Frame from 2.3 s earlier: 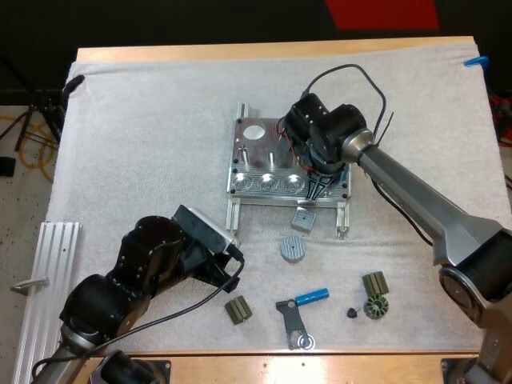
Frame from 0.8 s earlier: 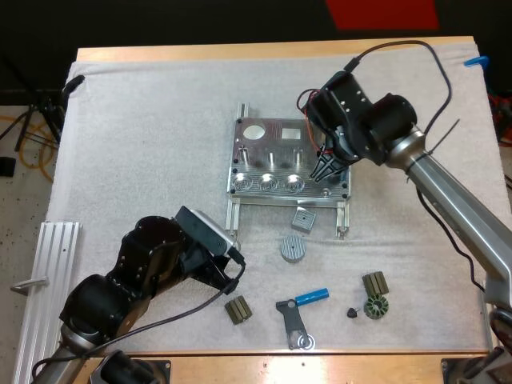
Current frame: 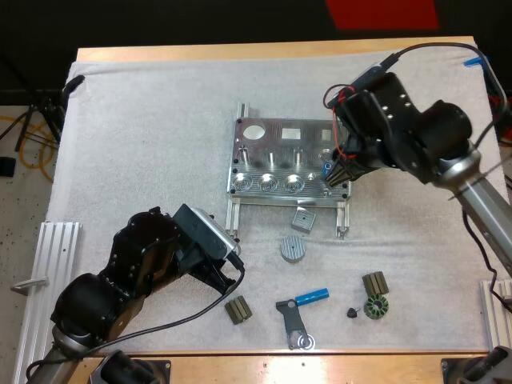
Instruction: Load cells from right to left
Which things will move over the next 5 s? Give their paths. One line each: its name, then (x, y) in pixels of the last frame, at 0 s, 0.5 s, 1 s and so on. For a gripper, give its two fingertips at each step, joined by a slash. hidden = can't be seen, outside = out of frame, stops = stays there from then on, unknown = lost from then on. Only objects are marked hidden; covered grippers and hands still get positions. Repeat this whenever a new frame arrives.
robot's left gripper: (215, 218)/(242, 237) (211, 222)/(237, 244) (213, 231)/(236, 257) (258, 262)/(273, 295) (287, 263)/(300, 296) (300, 265)/(312, 296) (320, 283)/(329, 313) (318, 292)/(325, 321) (314, 285)/(322, 313) (319, 301)/(322, 312) (315, 298)/(319, 310)
robot's right gripper: (342, 157)/(361, 129) (369, 192)/(388, 164) (379, 224)/(399, 196) (365, 247)/(382, 218) (378, 290)/(393, 262) (383, 297)/(397, 268) (383, 297)/(397, 268) (383, 297)/(397, 268) (383, 297)/(397, 268) (383, 297)/(397, 268) (389, 290)/(405, 261)

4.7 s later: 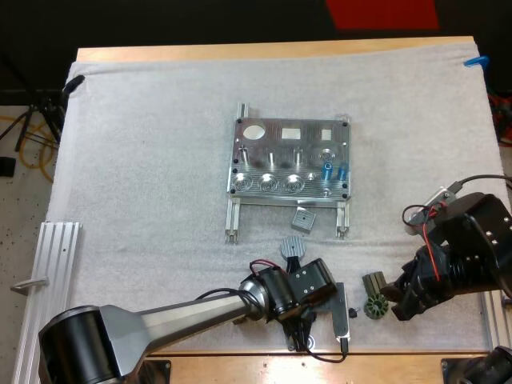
blue cylindrical battery cell: hidden hidden hidden (287, 254) (286, 252) (292, 251) (293, 249) (296, 248) (299, 245) (303, 241) (309, 235)
robot's left gripper: (319, 302)/(322, 314) (317, 290)/(321, 302) (305, 271)/(310, 283) (272, 241)/(279, 252) (280, 246)/(287, 258) (294, 244)/(300, 258) (297, 242)/(303, 255) (302, 240)/(308, 253) (305, 238)/(311, 252) (305, 237)/(311, 252) (292, 223)/(310, 262)
robot's right gripper: (387, 294)/(401, 265) (389, 289)/(404, 260) (378, 278)/(394, 249) (359, 262)/(374, 233) (318, 253)/(330, 232) (312, 251)/(324, 234) (307, 245)/(322, 232) (304, 242)/(319, 231) (309, 238)/(315, 234) (309, 239)/(315, 233) (316, 231)/(323, 224)

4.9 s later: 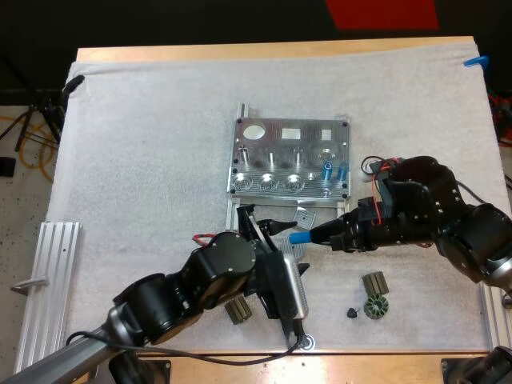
blue cylindrical battery cell: (306, 237) (317, 226) (321, 201) hidden hidden hidden hidden hidden hidden hidden hidden
robot's left gripper: (300, 225)/(317, 264) (261, 216)/(290, 251) (234, 218)/(269, 241) (207, 225)/(245, 240) (195, 230)/(234, 243) stops
robot's right gripper: (313, 233)/(319, 226) (321, 224)/(327, 215) (325, 200)/(331, 190) (320, 174)/(326, 163) (312, 162)/(318, 151) (310, 158)/(316, 148) (313, 156)/(319, 146) (311, 161)/(316, 151) (308, 167)/(313, 157) stops

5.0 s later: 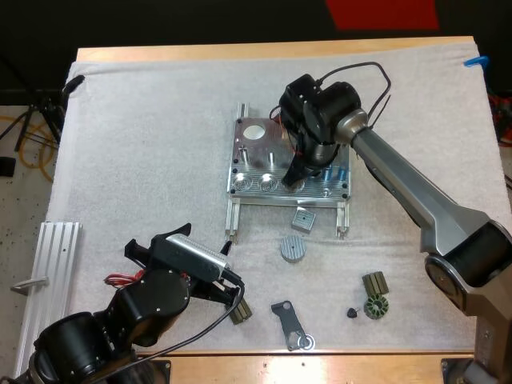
robot's left gripper: (195, 230)/(234, 243) (195, 230)/(234, 243) (195, 230)/(234, 243) (195, 230)/(234, 243) (195, 230)/(234, 243) (195, 230)/(234, 243) (195, 230)/(234, 243) (195, 230)/(234, 243) (195, 230)/(234, 243) (195, 227)/(233, 246) (199, 221)/(236, 243)
robot's right gripper: (309, 166)/(314, 157) (310, 168)/(315, 159) (304, 173)/(314, 156) (308, 155)/(319, 136) (315, 158)/(326, 139) (314, 161)/(325, 143) (313, 160)/(324, 141) (315, 150)/(327, 131) (323, 147)/(337, 128) (330, 149)/(345, 129) (355, 159)/(372, 140)

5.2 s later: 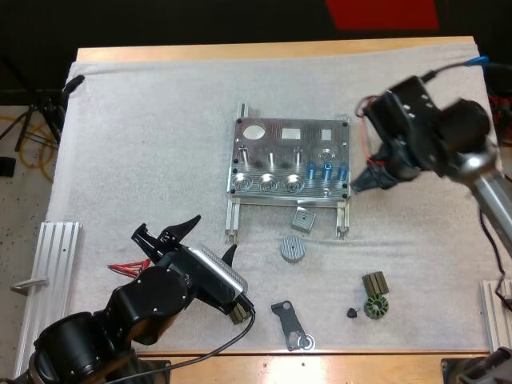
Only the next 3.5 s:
robot's left gripper: (203, 222)/(239, 246) (196, 219)/(231, 246) (157, 206)/(193, 230) (119, 215)/(160, 233) (101, 251)/(144, 262) (74, 280)/(119, 280) (99, 273)/(139, 273) (106, 272)/(145, 273)
robot's right gripper: (380, 173)/(398, 154) (416, 192)/(439, 171) (471, 233)/(501, 217) outside outside (506, 290)/outside (467, 273)/(496, 262) (450, 282)/(475, 268)

